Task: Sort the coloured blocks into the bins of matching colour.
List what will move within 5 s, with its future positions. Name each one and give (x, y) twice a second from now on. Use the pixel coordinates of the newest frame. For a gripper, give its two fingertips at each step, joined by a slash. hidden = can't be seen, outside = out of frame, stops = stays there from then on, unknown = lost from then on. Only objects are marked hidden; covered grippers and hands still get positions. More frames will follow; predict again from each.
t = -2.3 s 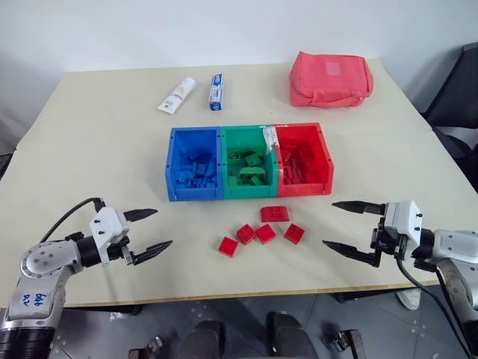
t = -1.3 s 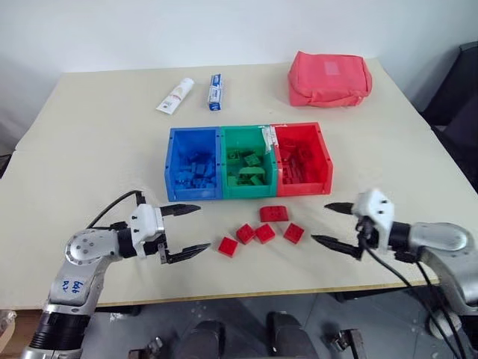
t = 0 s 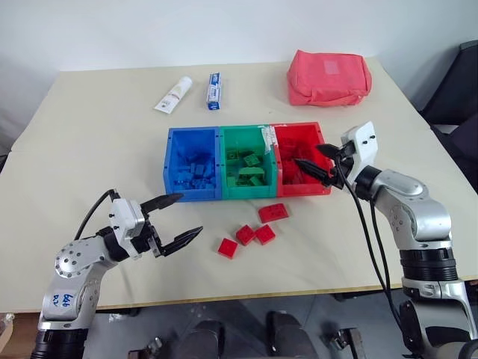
long rounded red block: (273, 212) (273, 212) (273, 212) (268, 217) (281, 186) (299, 153) (294, 164) stops
red square block: (264, 233) (264, 233) (264, 233) (262, 235) (261, 236) (261, 236) (261, 236) (261, 236) (262, 239) (293, 158) (302, 165)
left gripper: (184, 194)/(203, 227) (197, 208)/(207, 244) (197, 213)/(206, 249) (196, 213)/(206, 248) (193, 202)/(207, 235) (187, 182)/(208, 211) (182, 191)/(198, 224) (187, 200)/(197, 235) (190, 206)/(198, 241) (184, 180)/(203, 210) (181, 176)/(202, 204)
right gripper: (315, 147)/(294, 159) (326, 190)/(315, 221) (293, 203)/(285, 232) (275, 208)/(270, 231) (288, 183)/(280, 199) (309, 138)/(294, 150) (334, 184)/(321, 210) (297, 211)/(291, 245) (261, 227)/(258, 249) (295, 149)/(280, 165) (308, 141)/(289, 162)

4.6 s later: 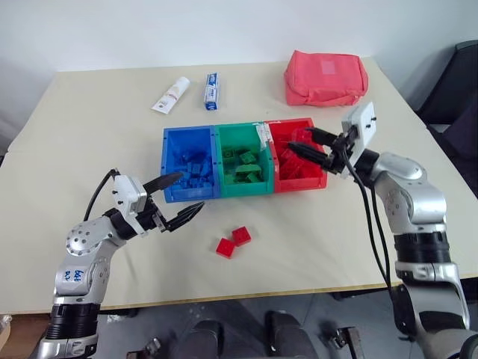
red square block: (301, 138) (302, 172) (302, 172) (302, 172) (302, 172) (305, 173) stops
red square block: (243, 236) (243, 236) (243, 236) (243, 236) (248, 229) (277, 188) (302, 153) (300, 156) stops
red square block: (227, 247) (227, 247) (227, 247) (227, 247) (226, 244) (226, 243) (226, 243) (226, 243) (226, 243) (226, 243) (242, 224)
left gripper: (183, 174)/(205, 202) (181, 177)/(201, 204) (197, 211)/(206, 245) (235, 221)/(249, 245) (245, 219)/(256, 236) (279, 179)/(288, 194) (308, 138)/(320, 155) (213, 186)/(221, 216) (158, 212)/(167, 248) (233, 229)/(236, 260) (246, 215)/(253, 233)
right gripper: (305, 129)/(287, 144) (308, 144)/(290, 167) (322, 208)/(315, 243) (325, 232)/(320, 273) (327, 234)/(318, 275) (347, 212)/(326, 245) (365, 191)/(332, 216) (323, 202)/(306, 236) (295, 212)/(290, 252) (300, 238)/(299, 280) (332, 235)/(319, 270)

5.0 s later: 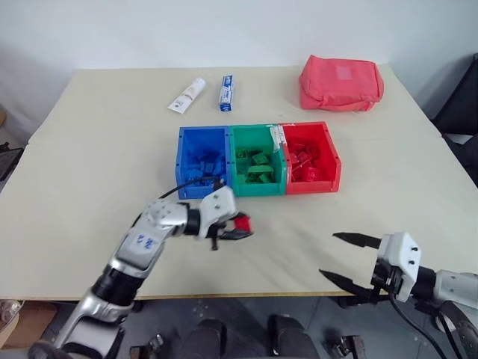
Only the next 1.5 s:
red square block: (242, 224) (308, 146) (301, 142) (296, 141)
left gripper: (246, 215)/(253, 233) (313, 136)/(327, 149) (290, 140)/(312, 161) (214, 173)/(226, 206)
right gripper: (332, 235)/(319, 270) (372, 209)/(340, 234) (358, 210)/(328, 237) (345, 200)/(325, 232)

